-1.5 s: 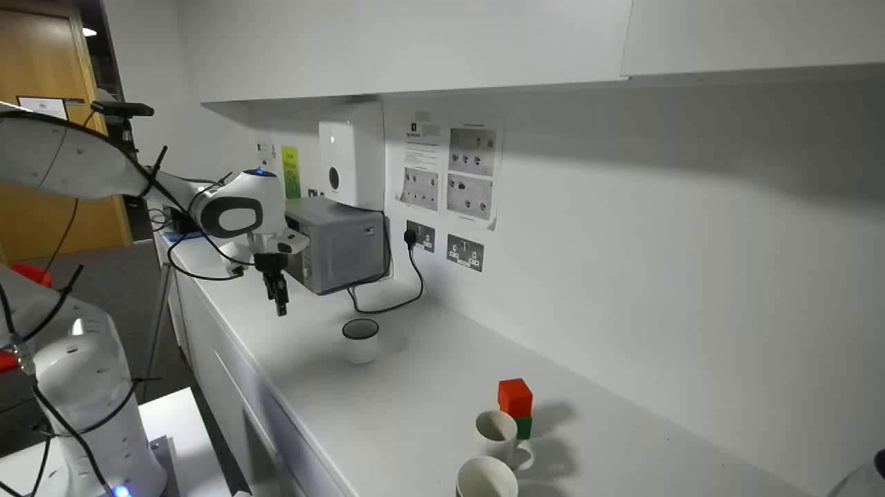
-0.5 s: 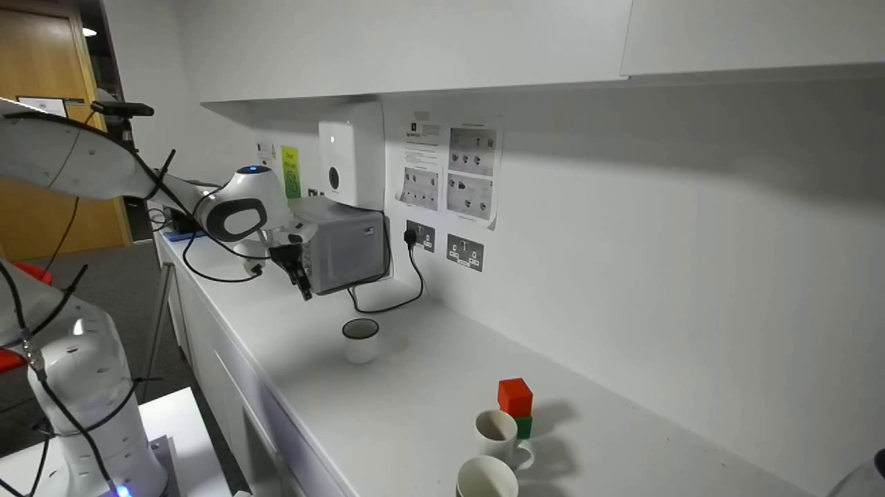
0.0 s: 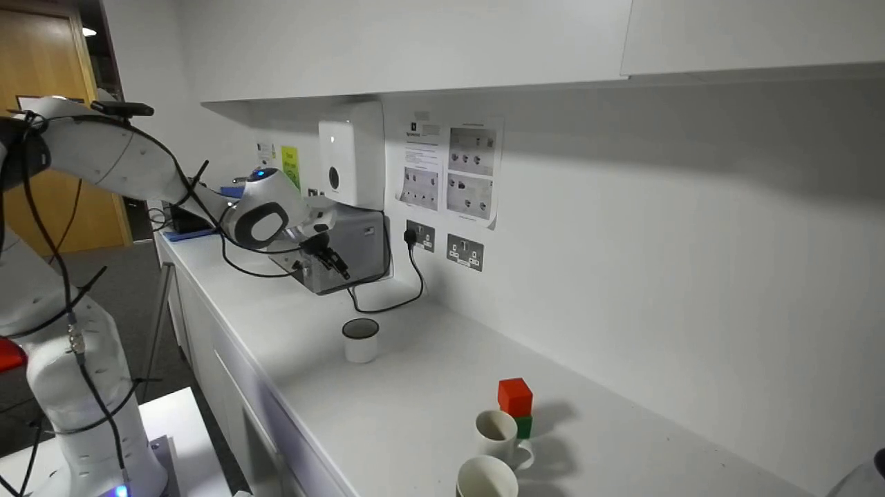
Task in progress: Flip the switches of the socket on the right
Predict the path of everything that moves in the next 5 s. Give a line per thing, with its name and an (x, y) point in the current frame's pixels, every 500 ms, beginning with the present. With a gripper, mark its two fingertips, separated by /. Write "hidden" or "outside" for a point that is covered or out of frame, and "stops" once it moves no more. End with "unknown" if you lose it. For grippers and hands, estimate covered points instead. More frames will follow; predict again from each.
gripper: (349, 277)/(332, 267) (382, 256)/(364, 248) (403, 252)/(387, 246) (401, 253)/(390, 250) (401, 253)/(390, 250) (401, 253)/(390, 250) (401, 253)/(390, 250) (398, 252)/(393, 250) (408, 246)/(407, 246) (420, 250)/(420, 250) (432, 250)/(432, 250)

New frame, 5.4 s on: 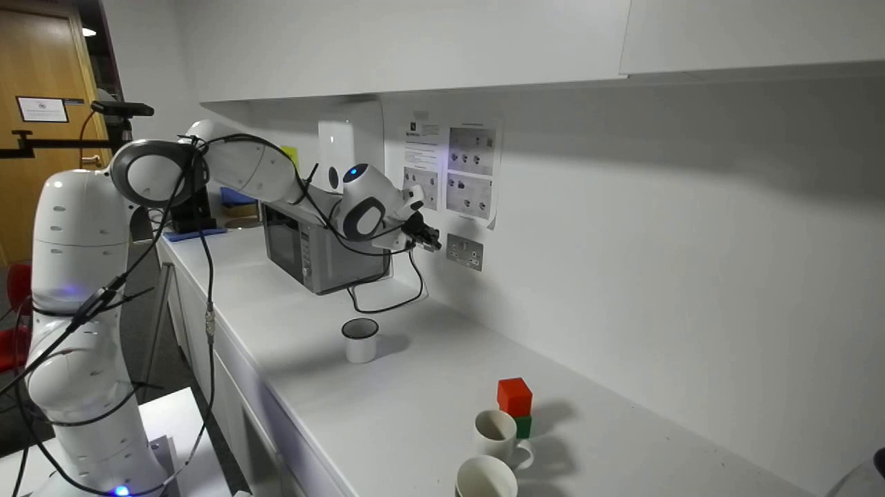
gripper: (439, 248)/(439, 248) (447, 242)/(447, 242) (454, 244)/(453, 244) (460, 245)/(459, 245) (460, 244)/(460, 244) (460, 245)/(460, 245) (460, 245)/(460, 245) (460, 246)/(460, 246) (460, 252)/(459, 252) stops

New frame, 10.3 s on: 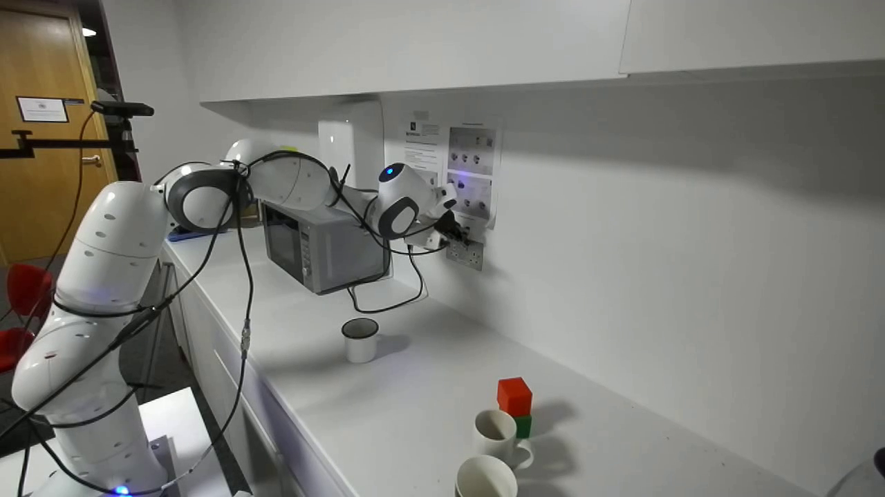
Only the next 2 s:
gripper: (468, 245)/(468, 245) (461, 250)/(461, 250) (445, 252)/(445, 252) (414, 258)/(414, 258) (404, 261)/(397, 259)

